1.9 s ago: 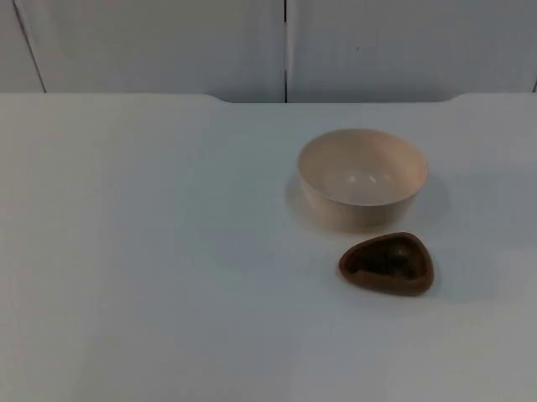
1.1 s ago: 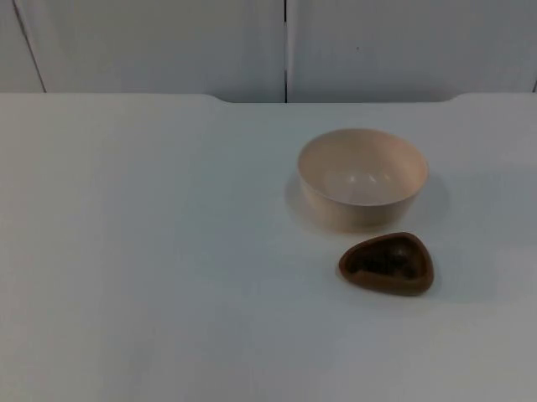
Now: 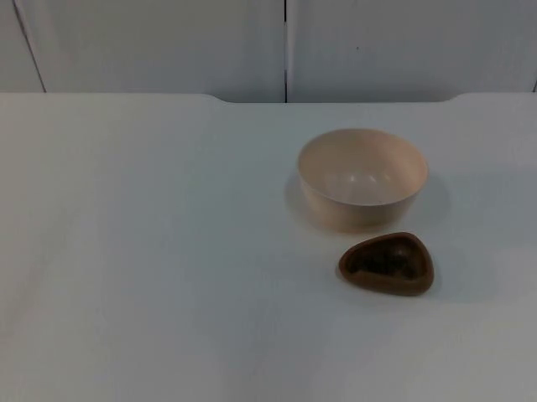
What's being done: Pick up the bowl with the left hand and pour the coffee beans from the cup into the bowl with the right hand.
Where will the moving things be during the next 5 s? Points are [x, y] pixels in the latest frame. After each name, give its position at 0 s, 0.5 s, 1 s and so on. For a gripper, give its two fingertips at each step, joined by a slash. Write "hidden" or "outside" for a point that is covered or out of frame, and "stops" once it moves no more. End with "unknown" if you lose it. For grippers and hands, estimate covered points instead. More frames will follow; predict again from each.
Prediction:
beige bowl: [362, 178] [362, 178] [362, 178] [362, 178] [362, 178] [362, 178] [362, 178] [361, 177] [355, 172] [350, 167] [371, 111]
robot's left gripper: outside outside outside [198, 25]/[283, 10] [244, 81]/[323, 68] [254, 126]/[327, 112] [266, 159]/[333, 142] [248, 181]/[311, 163] [259, 180]/[304, 167] [295, 171]/[296, 170] [305, 115]/[306, 114]

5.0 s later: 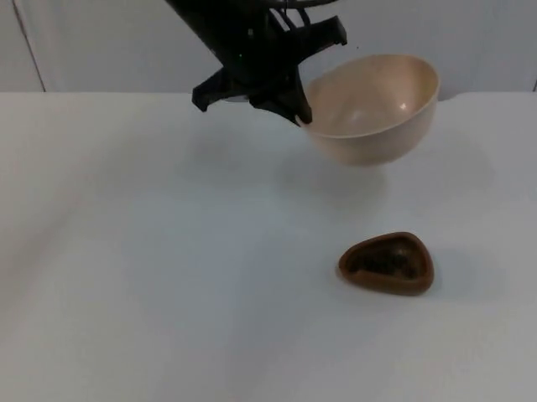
beige bowl: [371, 111] [333, 131] [284, 197] [243, 250] [236, 255] stops
robot's left gripper: [305, 115]/[306, 114] [265, 126]/[266, 126] [204, 184]/[206, 183] [166, 240]/[167, 240] [163, 233]/[164, 233] [162, 230]/[163, 230] [162, 228]/[163, 228] stops
robot's right gripper: outside outside outside outside outside outside outside outside outside [462, 187]/outside [429, 223]/[515, 222]

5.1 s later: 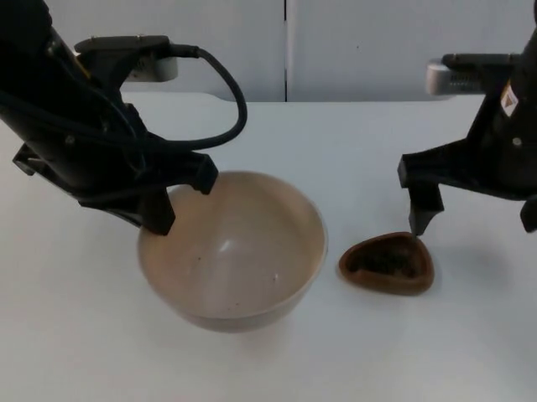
brown triangular cup: [389, 265] [389, 265] [389, 265] [389, 265] [389, 265] [392, 264] [401, 265] [429, 241] [483, 171] [508, 123] [446, 117]
dark coffee beans: [385, 265] [385, 265] [385, 265] [385, 265] [385, 265] [386, 264] [390, 266] [415, 244] [465, 177] [488, 130] [426, 124]
robot's right gripper: [425, 230]/[508, 229] [400, 261]/[475, 258] [409, 261]/[478, 262] [404, 253]/[469, 253] [405, 264]/[467, 264] [413, 266]/[449, 266] [424, 266]/[435, 266] [444, 227]/[456, 227] [508, 134]/[522, 133] outside [489, 98]/[504, 96]

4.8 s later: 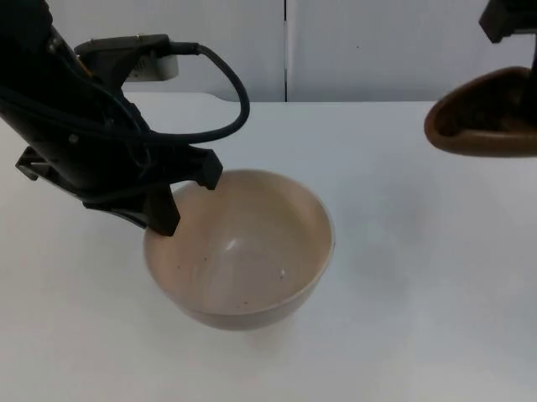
beige bowl: [239, 249] [240, 249] [242, 248] [244, 247] [245, 246] [245, 246] [245, 245] stops
brown triangular cup: [497, 113] [370, 123] [351, 115] [333, 108] [314, 83] [307, 60] [306, 50] [300, 64] [293, 39] [284, 10] [289, 18]
dark coffee beans: [477, 120] [350, 131] [332, 125] [314, 119] [297, 99] [288, 82] [284, 83] [260, 283] [239, 291] stops
robot's right gripper: [527, 103]/outside [390, 114]/[404, 111] [367, 124]/[380, 119] [351, 94]/[364, 85] [319, 36]/[330, 23] [313, 3]/outside outside [283, 7]/outside outside outside outside

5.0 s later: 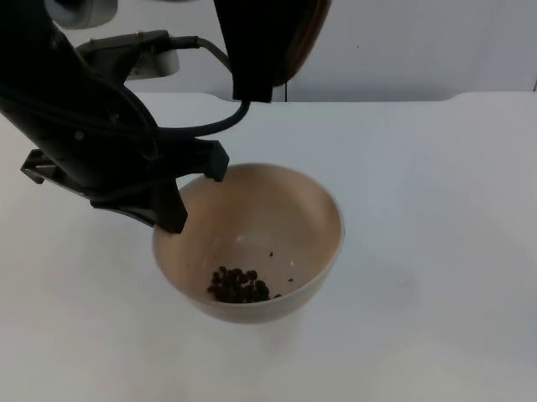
beige bowl: [248, 243] [249, 243] [249, 242] [249, 242] [225, 248] [174, 268] [174, 263] [176, 264] [178, 265] [181, 267] [182, 268]
brown triangular cup: [289, 18] [309, 46] [330, 73] [349, 86] [375, 94] [409, 136] [418, 204] [416, 219] [415, 229] [414, 239] [414, 245]
dark coffee beans: [239, 287] [239, 287] [240, 286] [240, 286] [216, 289] [168, 304] [177, 298] [180, 299] [180, 301] stops
robot's left gripper: [176, 224]/[178, 224] [177, 224]/[178, 224] [177, 224]/[178, 224] [177, 222]/[179, 222] [165, 215]/[167, 216] [110, 259]/[111, 259] [115, 269]/[117, 269] [115, 266]/[117, 265] [113, 263]/[115, 263] [100, 268]/[125, 267] [89, 270]/[144, 266]
robot's right gripper: outside [317, 15]/outside [368, 43]/[380, 33] [373, 69]/[385, 64] [411, 52]/[422, 49] [437, 136]/[447, 134] [441, 202]/[451, 201] [441, 215]/[451, 214] [437, 242]/[447, 241] [423, 245]/[458, 242] [414, 222]/[465, 218]

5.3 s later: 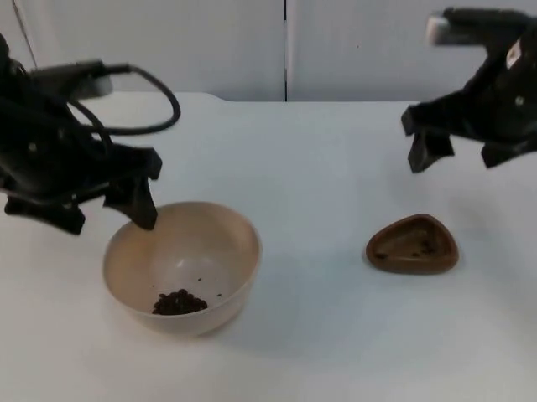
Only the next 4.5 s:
robot's left gripper: [85, 220]/[142, 216] [52, 79]/[116, 69] [9, 15]/[80, 6] outside outside outside outside outside stops
robot's right gripper: [425, 157]/[480, 155] [481, 55]/outside [502, 51]/outside outside outside outside outside outside outside outside

